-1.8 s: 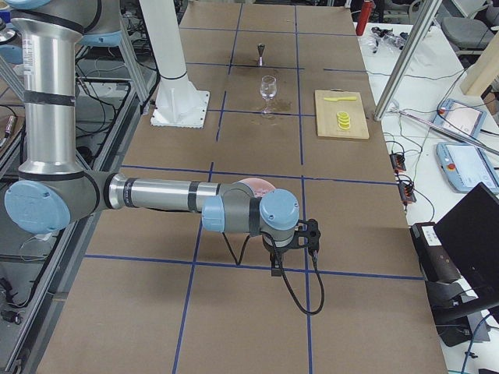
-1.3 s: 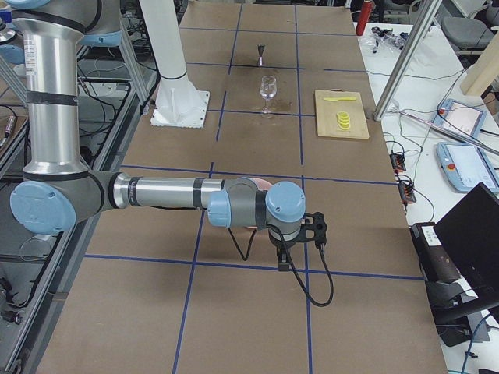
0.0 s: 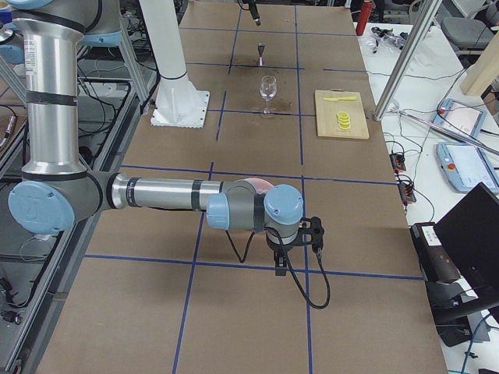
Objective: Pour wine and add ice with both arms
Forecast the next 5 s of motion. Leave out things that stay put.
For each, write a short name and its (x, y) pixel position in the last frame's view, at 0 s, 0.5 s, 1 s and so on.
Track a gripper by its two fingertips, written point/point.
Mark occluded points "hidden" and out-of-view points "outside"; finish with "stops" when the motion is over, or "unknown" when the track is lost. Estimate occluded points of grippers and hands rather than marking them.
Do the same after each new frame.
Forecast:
robot's left gripper: (258, 20)/(258, 26) (248, 29)/(250, 36) (244, 33)/(245, 41) (247, 40)/(247, 49) (249, 48)/(249, 58) (250, 53)/(251, 62) (255, 50)/(256, 59) (258, 53)/(259, 61) (260, 53)/(261, 61) stops
robot's right gripper: (280, 239)/(280, 268) (282, 237)/(280, 266) (283, 235)/(282, 263) (288, 213)/(286, 240) (288, 185)/(285, 210) (287, 176)/(283, 200) (285, 174)/(280, 196) stops

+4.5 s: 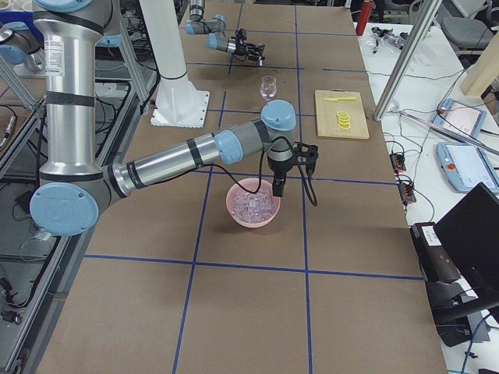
steel jigger: (261, 55) (261, 55) (261, 55) (261, 55) (264, 49) (268, 44) (271, 38) (275, 34) (279, 30) (279, 32) (279, 37)
robot's left gripper: (262, 52)/(263, 59) (262, 53)/(264, 60) (263, 55)/(264, 59) (263, 55)/(264, 59) (264, 54)/(264, 56) (267, 48)/(268, 50) (274, 40)/(275, 42) (280, 33)/(280, 35) (282, 33)/(283, 34) (284, 34)/(284, 36) (283, 40)/(282, 42)

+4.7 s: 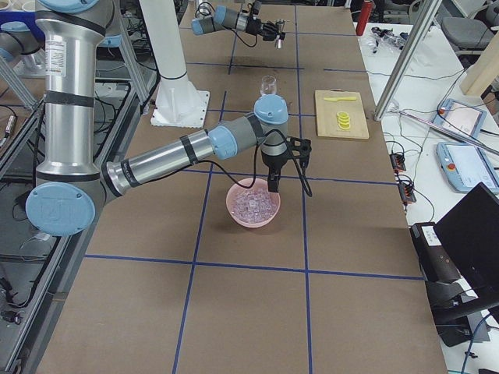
steel jigger: (280, 34) (278, 41) (277, 48) (276, 53) (275, 56) (274, 58) stops
robot's left gripper: (284, 36)/(283, 39) (282, 44)/(281, 47) (281, 52)/(279, 54) (281, 56)/(280, 59) (278, 61)/(276, 64) (277, 63)/(275, 66) (278, 65)/(276, 69) (279, 63)/(277, 67) stops
robot's right gripper: (279, 169)/(275, 191) (271, 172)/(269, 193) (265, 174)/(263, 196) (259, 176)/(258, 196) stops

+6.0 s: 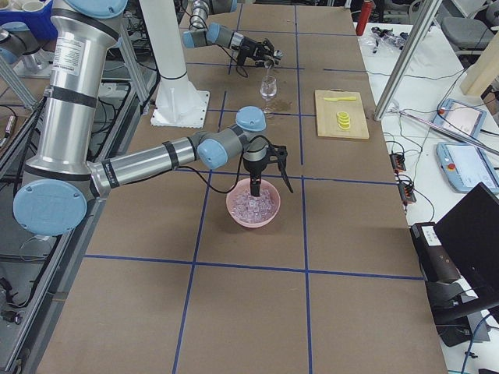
steel jigger: (270, 60) (270, 59) (270, 57) (270, 55) (271, 53) (272, 50) (273, 47) (272, 40) (271, 33) (271, 25) (271, 20)
robot's left gripper: (279, 60)/(278, 64) (279, 60)/(278, 63) (279, 58)/(277, 62) (279, 57)/(277, 61) (279, 55)/(278, 59) (280, 53)/(278, 57) (279, 50)/(277, 54) (277, 43)/(275, 47) (276, 35)/(274, 38) (276, 26)/(275, 29) (276, 23)/(275, 26)
robot's right gripper: (258, 175)/(257, 195) (258, 175)/(257, 195) (258, 175)/(257, 195) (258, 174)/(257, 194) (258, 174)/(257, 194) (258, 173)/(257, 193) (259, 174)/(257, 194) (258, 176)/(257, 195) (255, 182)/(255, 201) (253, 187)/(254, 205) (252, 190)/(253, 208)

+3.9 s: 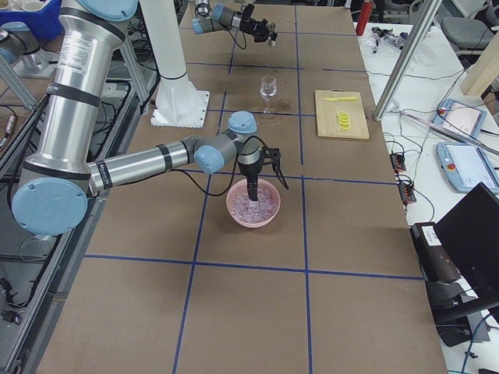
steel jigger: (271, 34) (271, 26) (271, 21) (271, 19) (271, 18) (271, 17) (271, 17) (271, 20) (271, 25) (270, 29) (268, 34)
clear ice cube: (257, 206) (257, 206) (257, 206) (257, 206) (257, 206) (257, 205) (256, 203) (256, 195) (255, 183) (257, 174) (258, 166)
robot's left gripper: (276, 37)/(275, 40) (276, 27)/(275, 30) (276, 24)/(275, 27) (276, 22)/(275, 25) (276, 20)/(275, 23) (276, 20)/(275, 23) (276, 20)/(275, 23) (276, 22)/(275, 24) (275, 28)/(274, 30) (274, 32)/(274, 34) (270, 38)/(270, 40)
robot's right gripper: (255, 181)/(255, 200) (254, 186)/(254, 204) (252, 190)/(253, 207) (254, 192)/(255, 207) (256, 194)/(257, 207) (255, 197)/(256, 207) (255, 200)/(256, 203) (255, 191)/(255, 195) (256, 179)/(256, 183) (258, 168)/(258, 173) (260, 161)/(261, 165)

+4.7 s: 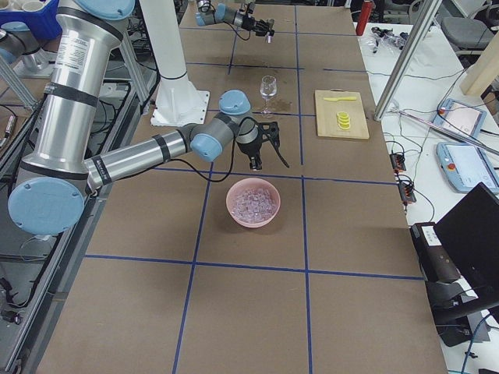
steel jigger: (270, 31) (267, 38) (265, 44) (262, 51) stops
clear ice cube: (257, 169) (259, 164) (260, 158) (261, 153) (262, 150) (263, 147) (264, 146) (264, 145) (264, 142) (265, 140) (266, 139)
robot's left gripper: (273, 34)/(272, 36) (268, 44)/(268, 46) (266, 49)/(265, 51) (264, 53)/(264, 54) (264, 53)/(264, 55) (264, 54)/(264, 55) (264, 54)/(263, 56) (264, 54)/(263, 57) (263, 53)/(261, 59) (261, 52)/(258, 61) (260, 48)/(256, 57)
robot's right gripper: (259, 164)/(259, 168) (261, 157)/(262, 162) (263, 152)/(263, 157) (265, 147)/(265, 152) (266, 145)/(266, 149) (268, 141)/(268, 146) (268, 140)/(268, 145) (268, 139)/(268, 144) (269, 137)/(269, 141) (271, 133)/(271, 138) (271, 132)/(271, 137)

